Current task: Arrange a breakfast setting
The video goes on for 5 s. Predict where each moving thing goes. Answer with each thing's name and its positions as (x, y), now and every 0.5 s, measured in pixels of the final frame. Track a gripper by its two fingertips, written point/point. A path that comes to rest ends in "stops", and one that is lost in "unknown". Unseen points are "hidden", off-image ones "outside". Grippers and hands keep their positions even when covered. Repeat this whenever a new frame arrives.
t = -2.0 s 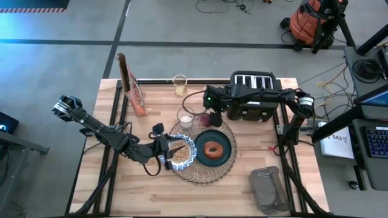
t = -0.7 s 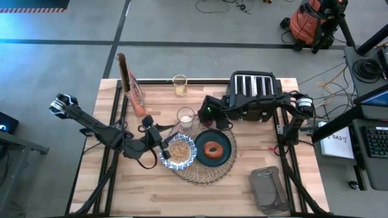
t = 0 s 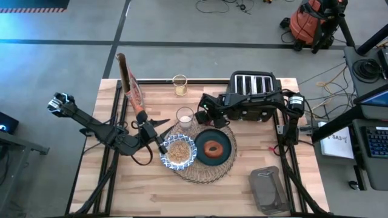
dark red fruit: (204, 119) (204, 120) (204, 119) (204, 120) (201, 122) (201, 122) (202, 121) (203, 113) (204, 106) (204, 109) (203, 111)
right gripper: (199, 117)/(210, 122) (200, 116)/(210, 123) (202, 115)/(209, 123) (201, 116)/(209, 122) (199, 117)/(207, 122) (200, 116)/(207, 122) (203, 115)/(208, 121) (206, 109)/(209, 114) (209, 103)/(210, 108) (210, 107)/(210, 112) (208, 110)/(209, 115)

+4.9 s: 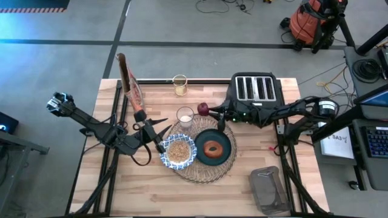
dark red fruit: (203, 110) (202, 116) (202, 120) (202, 122) (203, 122) (204, 120) (205, 117) (205, 117) (204, 117) (202, 120) (200, 122)
right gripper: (209, 108)/(209, 114) (208, 116)/(207, 121) (207, 119)/(207, 124) (207, 121)/(206, 126) (208, 123)/(206, 127) (208, 124)/(206, 128) (208, 120)/(206, 125) (207, 114)/(207, 119) (205, 112)/(204, 119) (204, 114)/(205, 121) (203, 117)/(205, 123)

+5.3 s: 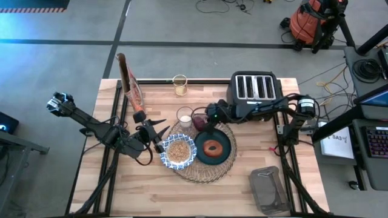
left gripper: (166, 119)/(170, 126) (164, 112)/(168, 118) (165, 104)/(169, 109) (162, 100)/(165, 105) (165, 94)/(168, 100) (170, 88)/(172, 94) (172, 83)/(174, 89) (174, 81)/(175, 87) stops
right gripper: (203, 118)/(205, 124) (207, 106)/(209, 113) (213, 100)/(215, 107) (218, 101)/(221, 108) stops

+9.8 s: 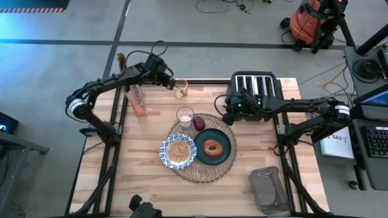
purple metallic spoon: (179, 88) (179, 88) (179, 87) (179, 86) (179, 84) (181, 81) (186, 78) (200, 95) (208, 104) (213, 101) (214, 101)
left gripper: (175, 84)/(174, 85) (175, 84)/(174, 85) (175, 83)/(174, 85) (176, 82)/(174, 84) (176, 80)/(175, 82) (178, 77)/(177, 78) (182, 72)/(181, 74) (195, 90)/(194, 92) (201, 98)/(201, 100) (205, 97)/(204, 99) (206, 97)/(206, 98)
right gripper: (222, 105)/(224, 113) (222, 105)/(224, 113) (222, 105)/(224, 113) (222, 105)/(224, 113) (222, 105)/(224, 113) (222, 105)/(224, 113) (219, 103)/(218, 109) (211, 107)/(210, 113) (217, 103)/(218, 111) (220, 98)/(220, 107) (220, 98)/(220, 106)

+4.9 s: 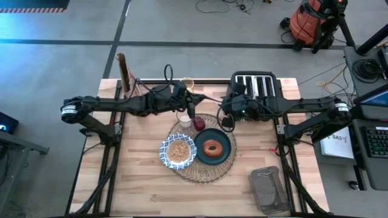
purple metallic spoon: (214, 101) (215, 102) (216, 105) (216, 107) (214, 114) (214, 117) stops
left gripper: (206, 96)/(206, 98) (207, 98)/(207, 100) (209, 101)/(207, 104) (200, 108)/(200, 113) (201, 113)/(203, 119) (207, 114)/(207, 122) (212, 111)/(210, 120) (212, 111)/(210, 119) (212, 112)/(210, 117) (211, 114)/(210, 117) (210, 115)/(209, 117)
right gripper: (220, 97)/(220, 107) (218, 101)/(219, 106) (217, 105)/(218, 107) (219, 107)/(220, 109) (220, 117)/(220, 119) (220, 120)/(220, 121) (219, 120)/(218, 122) stops

